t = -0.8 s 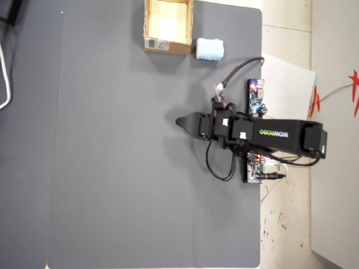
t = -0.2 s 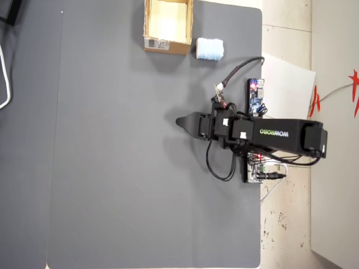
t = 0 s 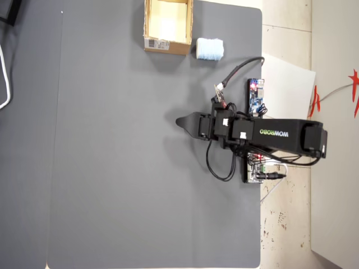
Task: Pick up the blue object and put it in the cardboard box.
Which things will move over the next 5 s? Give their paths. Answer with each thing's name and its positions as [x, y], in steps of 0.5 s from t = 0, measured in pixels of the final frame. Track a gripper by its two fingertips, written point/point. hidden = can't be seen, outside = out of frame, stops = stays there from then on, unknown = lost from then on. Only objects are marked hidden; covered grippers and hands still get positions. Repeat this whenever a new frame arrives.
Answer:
light blue spool of yarn: [210, 49] [210, 49] [210, 49] [210, 49] [210, 49] [210, 49] [210, 52] [210, 55] [208, 33] [189, 29] [174, 26]
black robot gripper: [176, 122]/[178, 122] [176, 118]/[178, 119] [179, 100]/[185, 113] [188, 66]/[190, 88] [202, 46]/[201, 75] [208, 39]/[206, 68] [208, 41]/[208, 63] [208, 46]/[208, 64] [205, 20]/[205, 41] [182, 11]/[184, 36] [161, 9]/[165, 35]

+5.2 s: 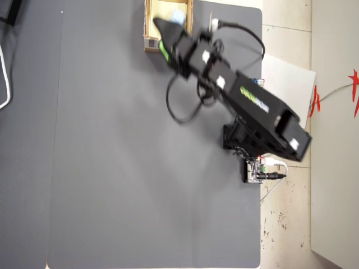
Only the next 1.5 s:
black robot gripper: [154, 19]/[160, 43] [161, 103]/[164, 105] [174, 122]/[176, 123] [175, 125]/[177, 126]

